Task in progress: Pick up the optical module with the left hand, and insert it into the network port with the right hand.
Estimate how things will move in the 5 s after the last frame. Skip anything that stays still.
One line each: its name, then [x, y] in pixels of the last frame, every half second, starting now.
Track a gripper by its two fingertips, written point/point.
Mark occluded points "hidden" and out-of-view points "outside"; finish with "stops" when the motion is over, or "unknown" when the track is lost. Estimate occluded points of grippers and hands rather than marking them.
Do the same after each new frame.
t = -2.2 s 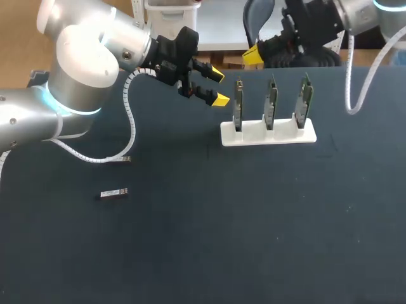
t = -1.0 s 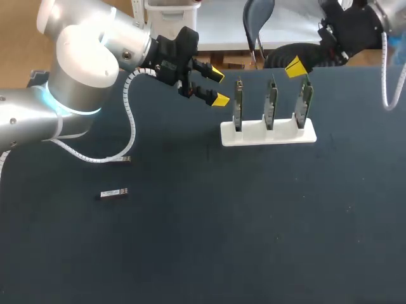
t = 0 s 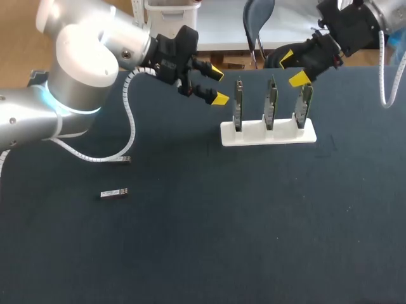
small silver optical module: [118, 160] [118, 160] [118, 160] [118, 160] [118, 160] [118, 160] [118, 160] [118, 160] [118, 160] [119, 161] [125, 152]
robot's left gripper: [222, 78]/[226, 100] [201, 80]/[205, 104] [151, 107]/[157, 135] [121, 136]/[125, 167] [109, 146]/[110, 175] [108, 148]/[107, 176] [110, 147]/[109, 173] [111, 149]/[110, 175] [110, 152]/[109, 177] [110, 159]/[110, 173] [116, 159]/[116, 163]

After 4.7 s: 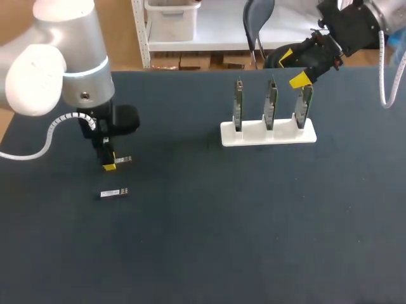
small silver optical module: [119, 161] [132, 133] [157, 53] [207, 34] [258, 14] [275, 31] [282, 41] [280, 44] [279, 48] stops
robot's left gripper: [111, 163]/[111, 169] [122, 141]/[123, 144] [151, 59]/[153, 62] [215, 19]/[217, 23] [255, 25]/[257, 28] [276, 40]/[277, 44] [281, 49]/[282, 52] [278, 53]/[279, 56] [278, 57]/[278, 60] stops

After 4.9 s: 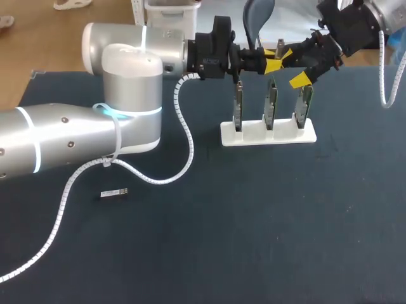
robot's left gripper: [279, 59]/[280, 63] [279, 60]/[280, 63] [279, 60]/[280, 63] [279, 60]/[280, 63] [279, 60]/[280, 63] [279, 60]/[280, 63] [279, 60]/[280, 63] [279, 60]/[280, 63] [278, 57]/[281, 66] [269, 59]/[276, 83] [260, 69]/[266, 94]
robot's right gripper: [291, 84]/[281, 65] [291, 84]/[281, 65] [294, 60]/[286, 40] [291, 52]/[282, 31] [285, 56]/[276, 35] [283, 55]/[275, 35] [282, 56]/[273, 36] [278, 49]/[274, 40] [277, 46]/[276, 43] stops

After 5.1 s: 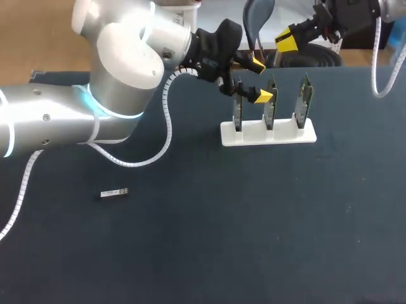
small silver optical module: [278, 55] [279, 56] [279, 57] [278, 66] [276, 72] stops
robot's right gripper: [278, 47]/[276, 44] [278, 47]/[277, 44] [278, 48]/[277, 45] [277, 56]/[276, 53] [274, 64]/[273, 61] [270, 67]/[269, 64] stops

